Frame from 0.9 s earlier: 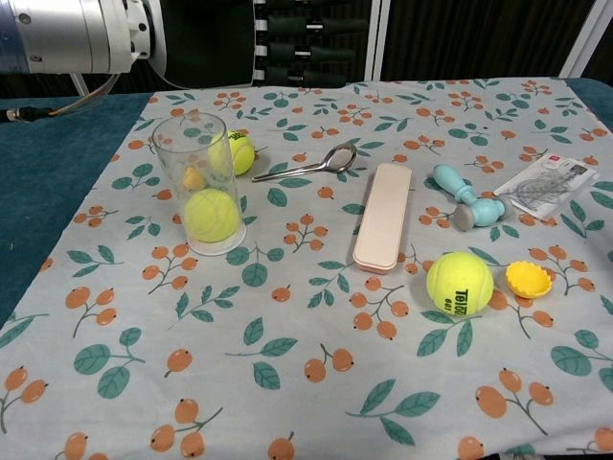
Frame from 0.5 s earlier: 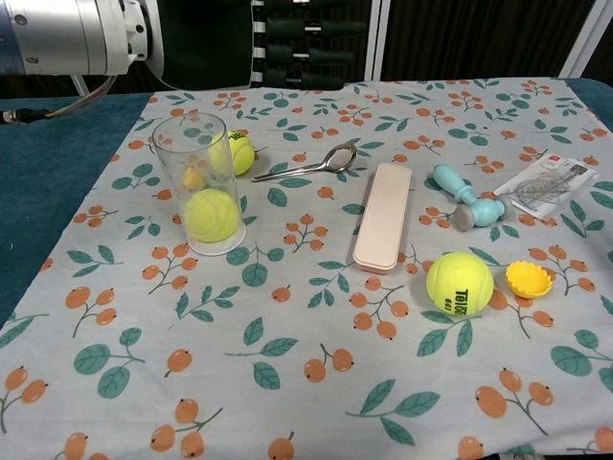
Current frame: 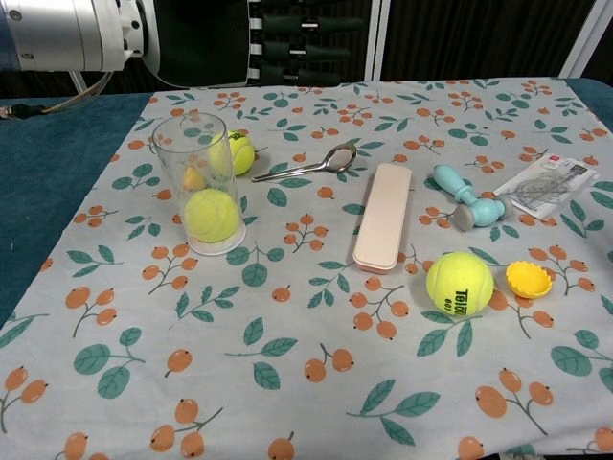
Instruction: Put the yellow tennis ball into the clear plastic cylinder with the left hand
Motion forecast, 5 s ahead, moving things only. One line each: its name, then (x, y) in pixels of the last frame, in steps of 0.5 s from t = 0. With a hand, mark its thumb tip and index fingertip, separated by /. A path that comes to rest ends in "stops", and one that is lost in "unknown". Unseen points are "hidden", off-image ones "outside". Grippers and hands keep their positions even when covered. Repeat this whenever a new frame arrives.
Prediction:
yellow tennis ball: (232, 153) (232, 153) (232, 153) (232, 153) (232, 153) (232, 153) (231, 155) (225, 147) (203, 85) (160, 25) (133, 64)
black five-fingered robot hand: (266, 0)/(350, 0) (235, 0)/(316, 0) (198, 57)/(240, 15) (186, 115)/(206, 49) (219, 152)/(240, 91) (233, 163)/(249, 105) (225, 170)/(249, 130) (215, 159)/(243, 133) (196, 99)/(220, 68) (158, 35)/(184, 7) (124, 80)/(165, 43)

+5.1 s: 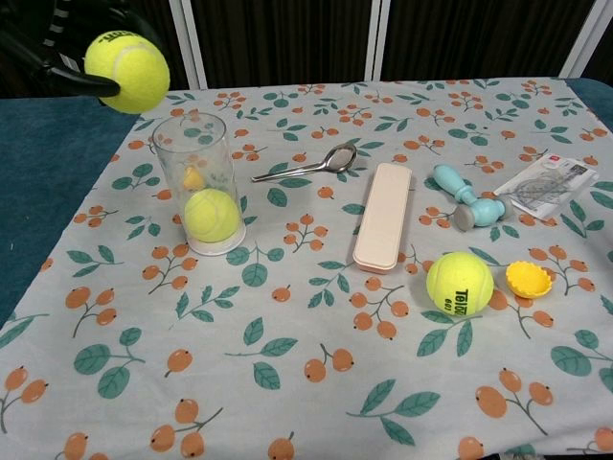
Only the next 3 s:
yellow tennis ball: (127, 72) (176, 89) (186, 126) (196, 162) (200, 176) stops
black five-fingered robot hand: (117, 89)/(161, 50) (169, 103)/(210, 69) (152, 129)/(212, 74) (128, 90)/(163, 24) (69, 77)/(81, 5) outside outside

